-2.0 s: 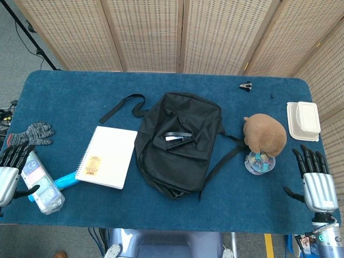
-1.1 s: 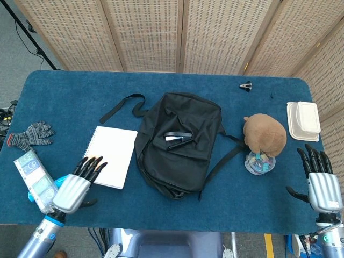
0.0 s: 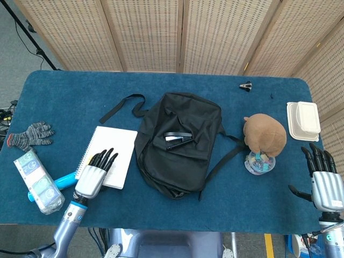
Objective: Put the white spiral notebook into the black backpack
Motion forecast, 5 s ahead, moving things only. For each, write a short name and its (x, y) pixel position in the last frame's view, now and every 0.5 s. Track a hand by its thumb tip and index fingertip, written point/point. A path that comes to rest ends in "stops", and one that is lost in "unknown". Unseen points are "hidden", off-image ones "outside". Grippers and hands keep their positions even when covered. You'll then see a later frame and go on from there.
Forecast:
white spiral notebook: (107, 157) (106, 153) (103, 144) (97, 134) (97, 131) (97, 131) (97, 132) (97, 132) (96, 133) (94, 135) (101, 145)
left robot hand: (106, 182)/(118, 154) (104, 178)/(111, 167) (100, 164)/(105, 155) (94, 139)/(96, 132) (93, 133)/(94, 127) (94, 133)/(95, 126) (95, 133)/(96, 127) (93, 134)/(94, 128) (90, 136)/(91, 130) (86, 140)/(87, 133) (84, 153)/(87, 142)
right robot hand: (289, 186)/(302, 147) (285, 187)/(296, 148) (276, 188)/(281, 149) (235, 198)/(224, 157) (204, 196)/(190, 162) (185, 194)/(169, 168) (179, 185)/(166, 165) (180, 178)/(170, 164) (182, 174)/(175, 165) (186, 168)/(180, 161) (190, 159)/(184, 151)

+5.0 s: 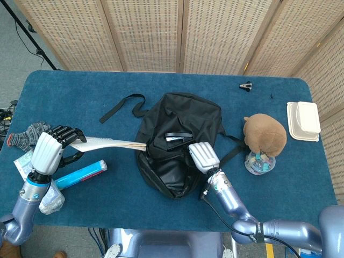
white spiral notebook: (99, 144) (124, 160) (131, 160) (134, 164) (139, 168) (146, 174) (151, 177) (156, 173) (160, 169) (163, 168) (167, 160)
left robot hand: (83, 152)/(85, 141) (101, 167)/(105, 156) (112, 165)/(116, 155) (117, 173)/(121, 163) (123, 179)/(129, 171) (130, 186)/(138, 178) (136, 190)/(145, 183) (145, 188)/(154, 183) (154, 183)/(163, 177) (160, 182)/(170, 178) (167, 175)/(176, 170)
right robot hand: (190, 160)/(184, 152) (192, 154)/(186, 146) (195, 153)/(189, 145) (197, 152)/(190, 143) (200, 150)/(193, 142) (201, 150)/(195, 141) (202, 150)/(196, 141) (202, 150)/(196, 142) (202, 152)/(196, 143) (200, 152)/(194, 144) (201, 154)/(195, 146)

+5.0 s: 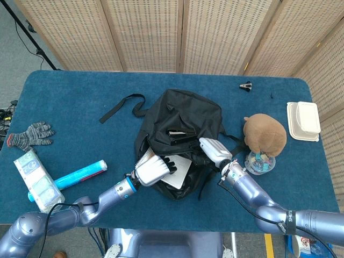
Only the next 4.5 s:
white spiral notebook: (167, 160) (169, 154) (169, 152) (169, 150) (170, 151) stops
left robot hand: (167, 175)/(176, 170) (172, 168)/(182, 162) (171, 165)/(181, 158) (172, 163)/(182, 155) (171, 165)/(183, 155) (162, 170)/(182, 154) (140, 181)/(156, 153) (109, 152)/(116, 121) (77, 149)/(77, 112) (54, 161)/(47, 121)
right robot hand: (201, 154)/(195, 146) (202, 155)/(196, 147) (204, 154)/(198, 146) (204, 153)/(198, 145) (206, 152)/(200, 144) (210, 150)/(204, 142) (211, 150)/(205, 142) (208, 160)/(199, 150) (201, 186)/(187, 157) (233, 179)/(223, 142)

